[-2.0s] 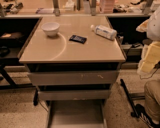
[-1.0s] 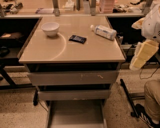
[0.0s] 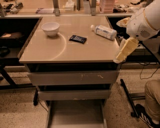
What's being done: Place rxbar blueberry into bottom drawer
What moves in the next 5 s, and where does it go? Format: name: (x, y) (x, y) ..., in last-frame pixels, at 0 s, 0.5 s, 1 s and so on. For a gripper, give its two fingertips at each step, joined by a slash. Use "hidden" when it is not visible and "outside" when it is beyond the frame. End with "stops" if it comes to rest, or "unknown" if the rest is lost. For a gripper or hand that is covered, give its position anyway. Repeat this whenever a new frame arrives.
white gripper with yellow fingers: (116, 61)/(117, 24) (108, 60)/(112, 27) (100, 58)/(108, 32) (95, 56)/(104, 33) (92, 55)/(103, 32) (90, 52)/(101, 30) (84, 48)/(93, 26) (80, 46)/(89, 26) (77, 44)/(85, 26) (76, 44)/(84, 28) (76, 44)/(83, 30)

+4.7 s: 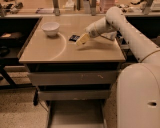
dark blue RXBAR snack bar: (78, 39) (78, 39) (78, 40) (77, 40) (78, 40) (78, 40) (78, 39) (79, 38) (82, 36) stops
white gripper with yellow fingers: (76, 45)/(84, 30) (75, 44)/(82, 31) (75, 42)/(81, 32) (75, 40)/(79, 34) (76, 38)/(78, 36) (76, 38)/(78, 36) (76, 40)/(78, 35) (75, 43)/(80, 33) (75, 45)/(84, 30) (77, 41)/(87, 27) (77, 40)/(88, 28)

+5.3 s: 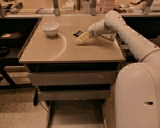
dark blue RXBAR snack bar: (82, 36) (82, 36) (82, 36) (82, 36) (82, 36) (81, 36) (80, 36) (83, 35) (88, 40) (93, 49) (96, 53)
white gripper with yellow fingers: (76, 41)/(88, 30) (76, 42)/(88, 31) (76, 41)/(87, 31) (76, 40)/(85, 32) (76, 40)/(84, 32) (79, 37)/(82, 33) (78, 38)/(81, 33) (82, 37)/(86, 32) (87, 43)/(91, 38) (92, 53)/(97, 47) (94, 56)/(99, 50)

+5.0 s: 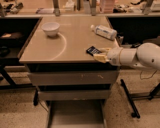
dark blue RXBAR snack bar: (96, 53) (97, 53) (100, 58) (103, 70) (102, 86) (101, 94) (102, 91) (98, 99) (94, 113) (89, 117) (89, 115)
white gripper with yellow fingers: (94, 56)/(99, 50) (95, 57)/(100, 50) (98, 63)/(103, 54) (101, 76)/(106, 65) (101, 92)/(105, 81) (99, 98)/(103, 90) (99, 96)/(103, 87) (96, 104)/(100, 95) (92, 118)/(95, 109) (88, 121)/(91, 113) (88, 119)/(90, 111)

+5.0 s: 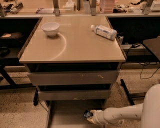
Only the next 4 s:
dark blue RXBAR snack bar: (89, 115) (90, 113) (91, 113) (90, 114) (88, 114) (87, 114) (86, 114) stops
white gripper with yellow fingers: (88, 119)/(90, 111) (88, 117)/(92, 110) (90, 117)/(93, 110) (89, 117)/(92, 111) (87, 118)/(90, 112) (86, 117)/(89, 111) (84, 117)/(88, 111) (84, 118)/(87, 112) (84, 119)/(87, 112)

